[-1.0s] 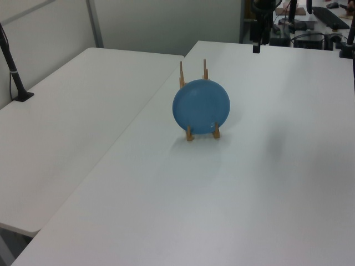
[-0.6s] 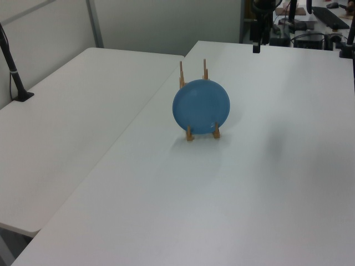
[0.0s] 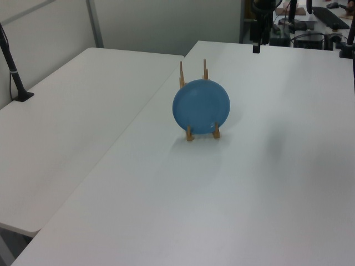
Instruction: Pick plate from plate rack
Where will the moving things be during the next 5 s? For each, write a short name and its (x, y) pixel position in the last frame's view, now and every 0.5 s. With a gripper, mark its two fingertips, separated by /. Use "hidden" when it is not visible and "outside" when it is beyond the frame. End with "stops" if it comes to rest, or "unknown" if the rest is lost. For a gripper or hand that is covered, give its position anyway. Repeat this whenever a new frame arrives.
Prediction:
blue plate: (201, 106) (201, 106) (201, 106) (201, 106) (200, 106) (197, 105) (197, 105) (197, 105) (198, 105) (194, 103) (185, 89)
gripper: (265, 44)/(257, 53) (257, 50)/(250, 60) (230, 54)/(226, 71) (209, 74)/(205, 91) (204, 74)/(202, 82) (203, 76)/(203, 76) (204, 72)/(202, 81) (205, 70)/(201, 87) (199, 82)/(198, 89) (197, 81)/(196, 84) (190, 67)/(190, 70)

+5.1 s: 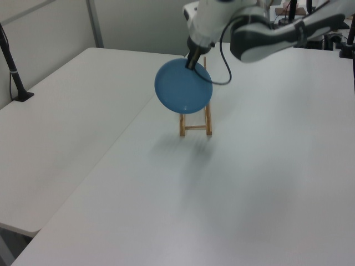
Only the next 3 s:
blue plate: (184, 86) (180, 56) (223, 57) (252, 86) (258, 108) (260, 116) (260, 117)
gripper: (190, 64)/(189, 67) (193, 39)/(191, 40) (239, 46)/(238, 46) (260, 74)/(259, 73) (259, 99)/(258, 100) (263, 108)/(262, 110) (261, 97)/(259, 101)

